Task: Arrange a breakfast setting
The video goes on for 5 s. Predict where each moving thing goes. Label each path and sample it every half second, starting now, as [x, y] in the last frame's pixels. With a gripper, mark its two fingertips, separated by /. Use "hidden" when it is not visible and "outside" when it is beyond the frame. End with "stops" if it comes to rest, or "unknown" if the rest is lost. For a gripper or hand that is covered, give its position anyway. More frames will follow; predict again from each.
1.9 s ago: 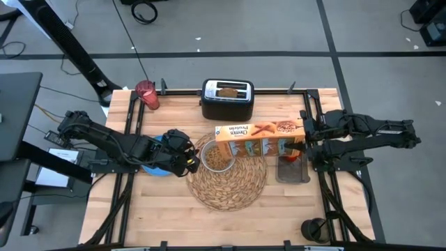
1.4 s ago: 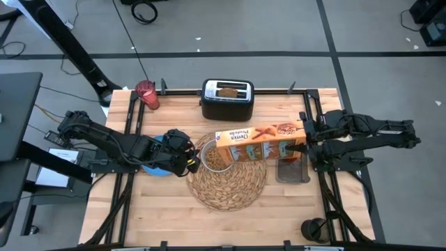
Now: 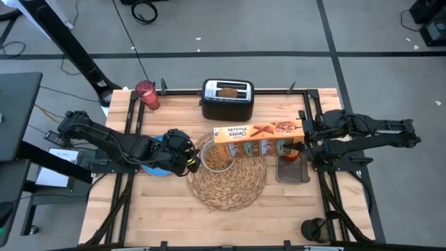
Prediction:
robot's left gripper: [194, 145]/[200, 150] [194, 145]/[200, 150] [194, 145]/[200, 150] [194, 145]/[200, 150] [194, 145]/[200, 150] [195, 145]/[201, 150] [195, 145]/[201, 150] [199, 144]/[205, 149] [209, 150]/[214, 156] [219, 141]/[223, 148] [224, 142]/[224, 142]

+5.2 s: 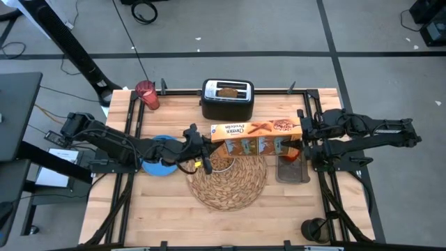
orange cereal box: [256, 138] [258, 139] [258, 140] [255, 140] [251, 139] [249, 136] [246, 133] [243, 132] [246, 140] [247, 138] [248, 136]
robot's left gripper: [224, 141]/[224, 141] [226, 139]/[226, 139] [226, 138]/[226, 138] [225, 134]/[225, 134] [222, 133]/[222, 133] [219, 128]/[219, 128] [220, 128]/[220, 128] [221, 132]/[222, 132] [223, 136]/[223, 136] [224, 136]/[224, 136] [225, 130]/[225, 130]
robot's right gripper: [279, 144]/[277, 133] [279, 146]/[277, 135] [280, 149]/[278, 136] [281, 152]/[279, 137] [281, 152]/[279, 137] [281, 151]/[279, 136] [287, 148]/[286, 132] [284, 141]/[284, 121] [268, 140]/[265, 121] [261, 143]/[257, 126] [257, 142]/[254, 130]

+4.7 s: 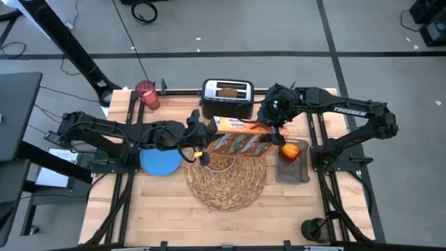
orange cereal box: [247, 137] [248, 135] [251, 136] [263, 113] [280, 91] [296, 69] [296, 70] [290, 78] [285, 85] [283, 89] [282, 89]
robot's left gripper: [224, 134]/[224, 134] [225, 129]/[225, 129] [223, 124]/[225, 131] [195, 108]/[197, 119] [191, 102]/[193, 112] [191, 102]/[193, 111] [193, 105]/[196, 113] [208, 121]/[211, 129] [213, 125]/[215, 134] stops
robot's right gripper: [259, 143]/[254, 126] [257, 140]/[254, 132] [260, 138]/[258, 132] [279, 120]/[279, 114] [288, 104]/[291, 99] [293, 86]/[296, 82] [292, 86]/[296, 82] [289, 96]/[293, 93] [287, 99]/[292, 97] [284, 101]/[288, 99] [282, 102]/[286, 100]

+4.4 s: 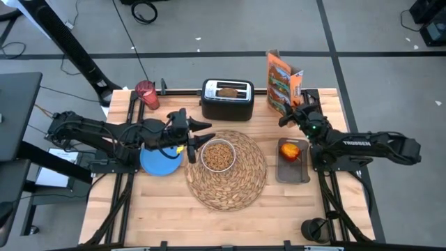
robot's left gripper: [213, 126]/[215, 135] [213, 127]/[215, 136] [213, 127]/[215, 136] [213, 127]/[215, 136] [213, 128]/[215, 137] [214, 130]/[216, 140] [214, 130]/[216, 140] [214, 130]/[216, 140] [208, 127]/[211, 135] [171, 161]/[175, 166] [184, 166]/[188, 171]
robot's right gripper: [285, 101]/[289, 99] [282, 102]/[286, 100] [280, 101]/[285, 99] [275, 105]/[284, 100] [272, 106]/[285, 99] [277, 112]/[289, 104] [282, 112]/[294, 103] [290, 104]/[302, 95] [290, 96]/[298, 84] [264, 119]/[267, 99] [248, 146]/[250, 126]

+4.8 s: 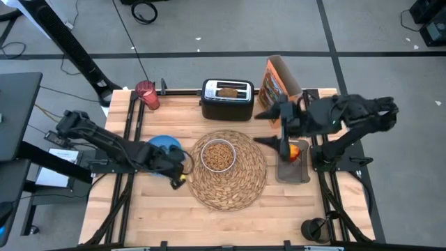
white bowl of cereal: [218, 155] [218, 155] [218, 155] [218, 155] [218, 155] [218, 155] [218, 155] [219, 158] [229, 162] [234, 164] [236, 164]
robot's left gripper: [178, 167]/[181, 173] [190, 164]/[195, 168] [178, 154]/[183, 159] [174, 147]/[178, 152] [173, 143]/[176, 148] stops
robot's right gripper: [252, 139]/[253, 119] [239, 159]/[244, 142] [233, 162]/[245, 156] [229, 155]/[238, 153] [232, 153]/[239, 151] [232, 151]/[235, 150] [234, 155]/[237, 154] [234, 155]/[234, 155] [244, 154]/[244, 154] [247, 157]/[248, 156] [246, 156]/[251, 153]

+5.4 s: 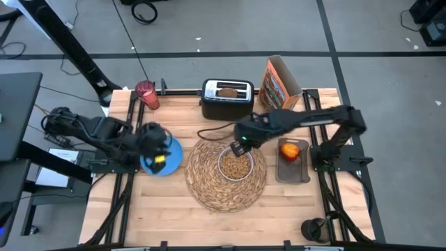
blue plate: [161, 155] [161, 155] [161, 155] [161, 154] [162, 157] [170, 169] [187, 184] [201, 185] stops
robot's left gripper: [169, 147]/[171, 154] [164, 168]/[166, 174] [168, 168]/[171, 173] [168, 170]/[170, 175] [168, 172]/[168, 173] [165, 182]/[165, 183] [173, 202]/[172, 203] [186, 197]/[185, 198] [188, 195]/[186, 197] [186, 195]/[182, 199] [179, 174]/[177, 182]
robot's right gripper: [241, 148]/[247, 145] [217, 187]/[219, 180] [217, 191]/[219, 184] [217, 190]/[218, 183] [218, 193]/[219, 184] [221, 191]/[223, 182] [221, 182]/[223, 174] [220, 182]/[222, 175] [219, 184]/[221, 176] [220, 179]/[223, 171] [231, 142]/[235, 134]

